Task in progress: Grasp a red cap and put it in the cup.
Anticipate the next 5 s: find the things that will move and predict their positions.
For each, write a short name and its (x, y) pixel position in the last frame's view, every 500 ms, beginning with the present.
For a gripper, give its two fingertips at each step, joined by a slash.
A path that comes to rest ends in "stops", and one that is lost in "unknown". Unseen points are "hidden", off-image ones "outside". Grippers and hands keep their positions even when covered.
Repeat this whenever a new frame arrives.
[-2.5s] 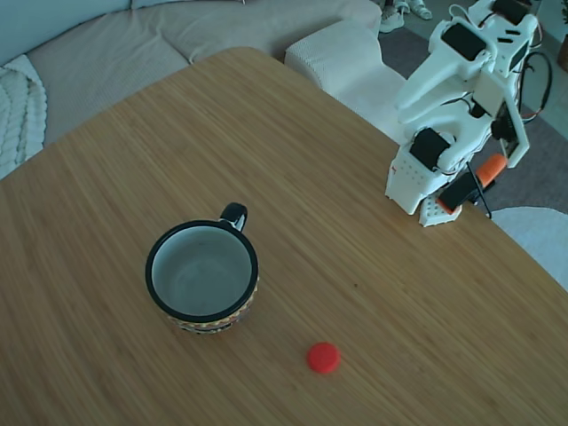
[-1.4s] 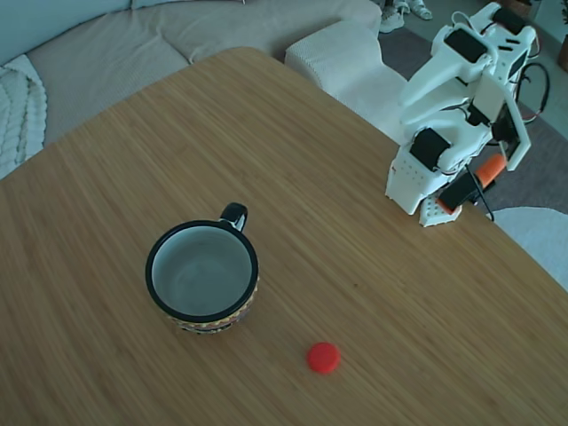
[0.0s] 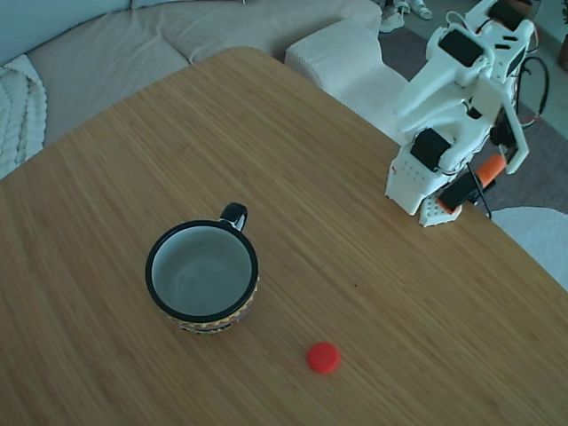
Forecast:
gripper: (399, 116)/(398, 129) (353, 142)/(358, 151) (308, 260)/(320, 253) (299, 330)/(310, 314) (296, 340)/(306, 322) (298, 350)/(307, 332) (292, 358)/(304, 336) (302, 370)/(312, 348) (308, 377)/(317, 354) (305, 379)/(316, 349) (306, 387)/(317, 356)

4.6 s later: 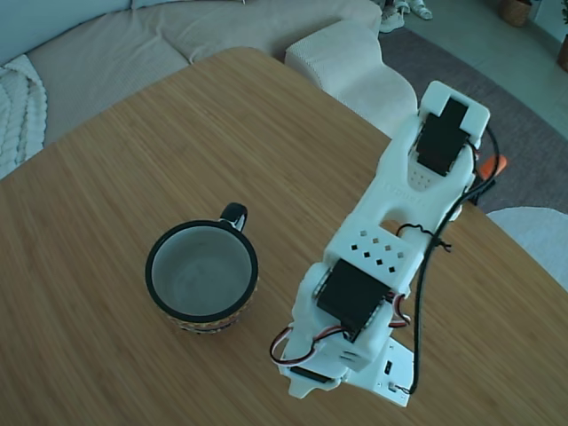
gripper: (303, 381)/(315, 352) (306, 387)/(317, 356) (318, 393)/(327, 362) (306, 387)/(318, 357) (304, 381)/(317, 350) (311, 375)/(323, 345) (314, 369)/(326, 338) (325, 377)/(335, 346) (312, 373)/(324, 343) (314, 375)/(326, 345) (319, 372)/(330, 342)

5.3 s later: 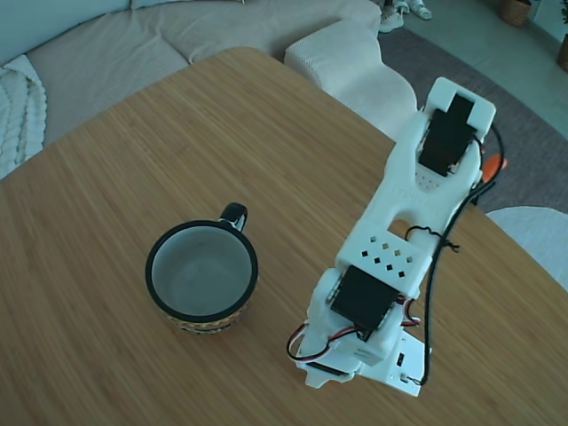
red cap: hidden hidden (278, 314) (244, 251) (220, 254) (198, 263) (190, 275) (196, 299) (201, 294) stops
gripper: (320, 371)/(331, 341) (318, 371)/(326, 351) (268, 333)/(283, 315) (226, 255)/(246, 246) (203, 242)/(224, 236) (177, 268)/(199, 261) (175, 279)/(196, 271) (177, 283)/(202, 273) (177, 282)/(213, 268) (195, 231)/(232, 224) (254, 139)/(281, 152)

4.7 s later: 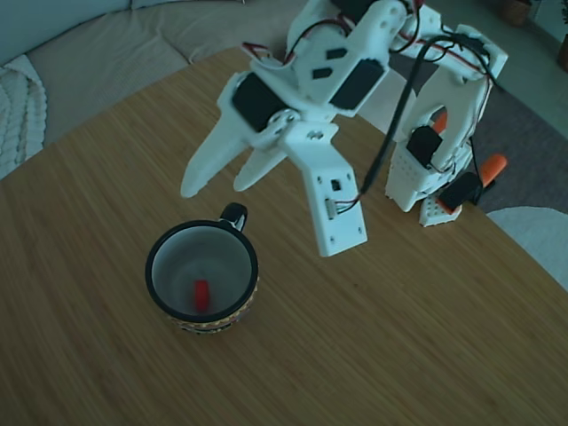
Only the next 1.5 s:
gripper: (209, 197)/(245, 196) (280, 127)/(301, 143) (364, 129)/(371, 147) (401, 104)/(399, 128)

